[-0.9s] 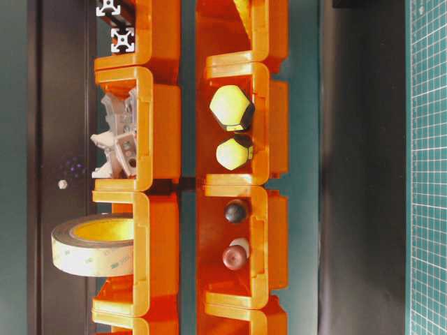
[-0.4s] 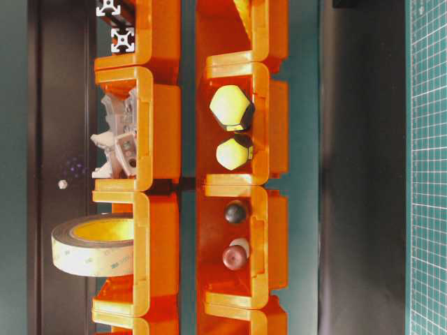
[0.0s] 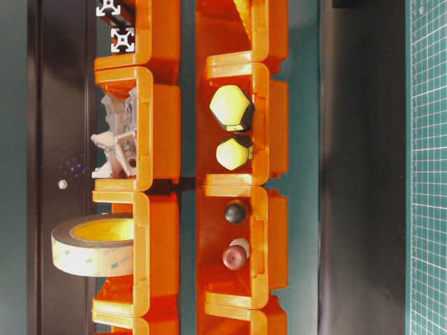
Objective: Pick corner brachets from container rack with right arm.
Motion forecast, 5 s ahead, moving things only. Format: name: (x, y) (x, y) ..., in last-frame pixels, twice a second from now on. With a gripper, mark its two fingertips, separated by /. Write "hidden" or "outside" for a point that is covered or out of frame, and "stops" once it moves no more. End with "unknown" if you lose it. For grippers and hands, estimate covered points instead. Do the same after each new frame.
silver corner bracket: (105, 142) (105, 142) (105, 142) (106, 142) (108, 142) (110, 142) (92, 145) (70, 150) hidden hidden hidden
black robot gripper: outside (12, 79)/(13, 76) (66, 117)/(69, 113) (94, 143)/(97, 139) (102, 141)/(105, 137) (111, 139)/(113, 135) (95, 143)/(101, 140) (72, 150)/(83, 147) outside outside outside

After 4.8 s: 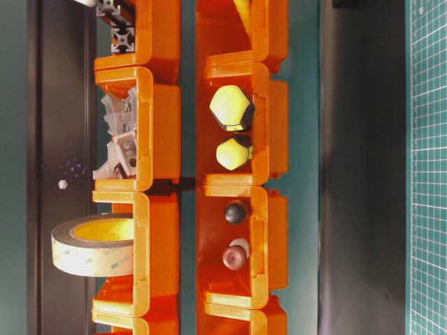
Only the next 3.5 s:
black robot gripper: outside outside (446, 120)/(427, 136) (438, 104)/(422, 118) (421, 74)/(411, 87) (405, 45)/(400, 55) (305, 19)/(300, 30) (235, 2)/(229, 13)

